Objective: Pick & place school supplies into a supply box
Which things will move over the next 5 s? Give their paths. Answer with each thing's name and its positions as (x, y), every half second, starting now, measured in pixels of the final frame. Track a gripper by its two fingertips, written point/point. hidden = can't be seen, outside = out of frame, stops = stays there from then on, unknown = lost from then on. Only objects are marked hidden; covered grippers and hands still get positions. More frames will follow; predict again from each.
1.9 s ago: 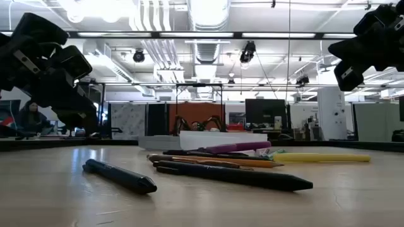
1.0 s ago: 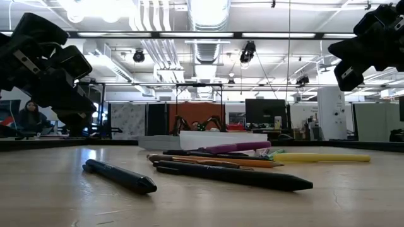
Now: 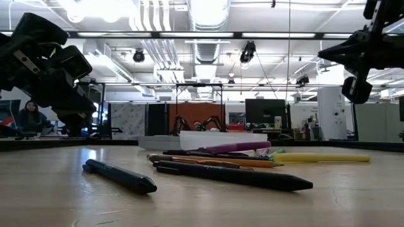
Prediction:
yellow highlighter: (321, 158) (321, 158) (321, 158) (321, 158) (321, 158) (321, 158) (321, 158) (299, 149) (271, 139) (244, 129) hidden
robot's right gripper: (318, 56)/(318, 56) (323, 10)/(323, 10) (348, 115)/(348, 115) (342, 95)/(342, 95) (367, 141)/(358, 145) (340, 147)/(315, 144) (318, 168)/(307, 162) (325, 173)/(325, 173) (273, 122)/(274, 122) (238, 130)/(242, 133) (191, 95)/(200, 103)

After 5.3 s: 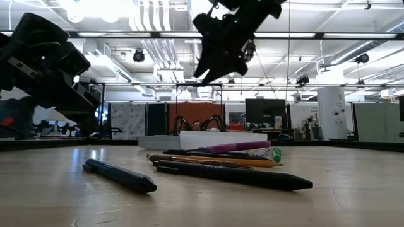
purple scissors: (229, 148) (229, 148) (229, 148) (229, 148) (226, 149) (222, 150) (225, 146) (225, 148) (225, 148) (228, 141) (233, 115)
robot's left gripper: (90, 110)/(90, 110) (121, 72)/(121, 72) (138, 33)/(138, 33) (132, 24)/(132, 24) (134, 25)/(134, 25) (134, 26)/(134, 26) (138, 34)/(138, 34) (135, 43)/(135, 43) stops
robot's right gripper: (197, 77)/(203, 83) (249, 103)/(254, 108) (236, 121)/(246, 125) (230, 125)/(241, 130) (227, 131)/(240, 131) (225, 153)/(238, 152) (229, 121)/(241, 121) (225, 118)/(239, 122) (225, 150)/(238, 149) (230, 151)/(233, 151) (226, 97)/(229, 98)

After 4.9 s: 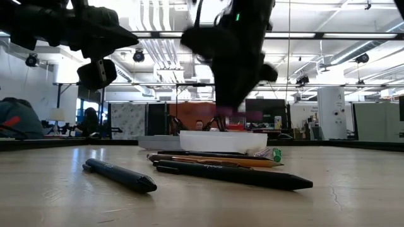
purple scissors: (232, 114) (234, 117) (237, 121) (239, 124) (239, 127) (239, 129) (239, 131) hidden hidden hidden hidden
robot's left gripper: (137, 42)/(137, 42) (139, 41)/(139, 41) (139, 41)/(138, 41) (142, 45)/(142, 45) (141, 48)/(141, 48) (142, 48)/(142, 48) (143, 51)/(143, 51) (144, 52)/(144, 52) (144, 53)/(144, 53) stops
robot's right gripper: (222, 114)/(225, 115) (261, 80)/(261, 79) (256, 102)/(254, 101) (241, 125)/(238, 124) (240, 133)/(236, 131) (241, 121)/(235, 119) (235, 137)/(231, 135) (235, 131)/(232, 131) (229, 94)/(228, 95) (226, 136)/(226, 135) (223, 135)/(223, 134)

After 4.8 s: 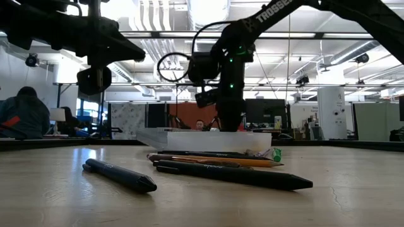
green pen: (276, 154) (276, 154) (276, 154) (277, 154) (277, 154) (277, 153) (281, 154) (287, 140) (292, 115) (240, 103) (222, 127)
robot's right gripper: (228, 147)/(228, 147) (221, 114)/(221, 114) (235, 105)/(232, 105) (288, 121)/(279, 120) (288, 142)/(272, 137) (282, 154)/(269, 151) (288, 161)/(280, 159) (306, 163)/(305, 163) (308, 127)/(307, 127) (236, 105)/(236, 105) (220, 130)/(218, 128)

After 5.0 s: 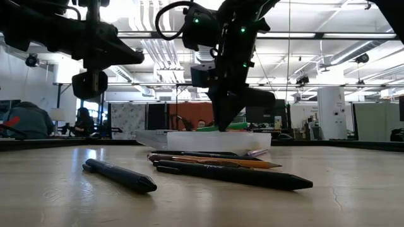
pink pen: (256, 153) (256, 153) (256, 153) (256, 153) (256, 153) (256, 153) (256, 153) (259, 153) (249, 126) (230, 121) (204, 122)
black pen: (194, 154) (194, 154) (194, 154) (194, 154) (194, 154) (194, 154) (194, 154) (169, 153) (160, 153) stops
translucent supply box: (204, 142) (204, 142) (204, 142) (201, 142) (195, 141) stops
robot's left gripper: (141, 61)/(141, 61) (140, 60)/(140, 60) (136, 69)/(136, 69) (136, 70)/(136, 70) (136, 70)/(136, 70) (136, 70)/(136, 70) (137, 71)/(137, 71) (137, 72)/(137, 72) (137, 72)/(137, 72) (139, 69)/(139, 69) (140, 66)/(140, 66)
robot's right gripper: (220, 130)/(218, 128) (229, 107)/(221, 104) (280, 125)/(267, 124) (266, 144)/(255, 141) (252, 142)/(242, 136) (268, 153)/(255, 147) (267, 160)/(258, 157) (269, 163)/(267, 162) (274, 135)/(273, 135) (223, 118)/(222, 118) (210, 123)/(209, 122)

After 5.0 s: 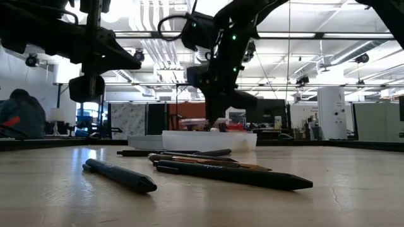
black pen: (160, 153) (160, 153) (160, 153) (160, 153) (160, 153) (160, 153) (161, 153) (205, 91) (207, 111) hidden hidden
robot's left gripper: (140, 66)/(140, 66) (139, 65)/(139, 65) (147, 46)/(147, 46) (151, 91)/(151, 85) (146, 126)/(141, 124) (153, 149)/(151, 150) (151, 159)/(151, 159) (197, 92)/(198, 92) (208, 114)/(209, 113) (200, 122)/(206, 118) (196, 82)/(203, 74)
robot's right gripper: (210, 123)/(209, 122) (216, 116)/(211, 111) (241, 59)/(241, 60) (293, 65)/(291, 65) (352, 86)/(349, 85) (360, 87)/(359, 87) (351, 86)/(350, 85) (342, 83)/(342, 82) (327, 78)/(329, 79) (308, 70)/(307, 71) (284, 108)/(278, 109)

